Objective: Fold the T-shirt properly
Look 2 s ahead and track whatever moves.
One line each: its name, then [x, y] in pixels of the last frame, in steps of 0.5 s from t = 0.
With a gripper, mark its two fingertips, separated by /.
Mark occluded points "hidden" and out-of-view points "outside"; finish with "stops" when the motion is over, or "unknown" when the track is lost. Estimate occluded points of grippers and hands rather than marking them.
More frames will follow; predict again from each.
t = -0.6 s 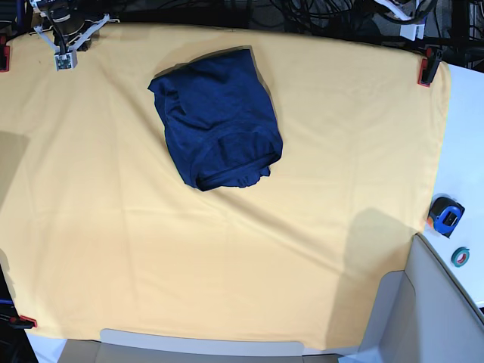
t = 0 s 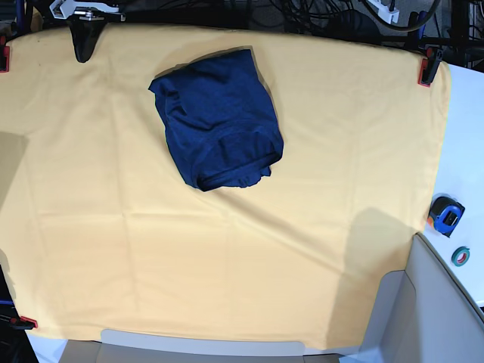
robot's right gripper: [93, 53]/[93, 53] outside outside outside [187, 15]/[187, 15]

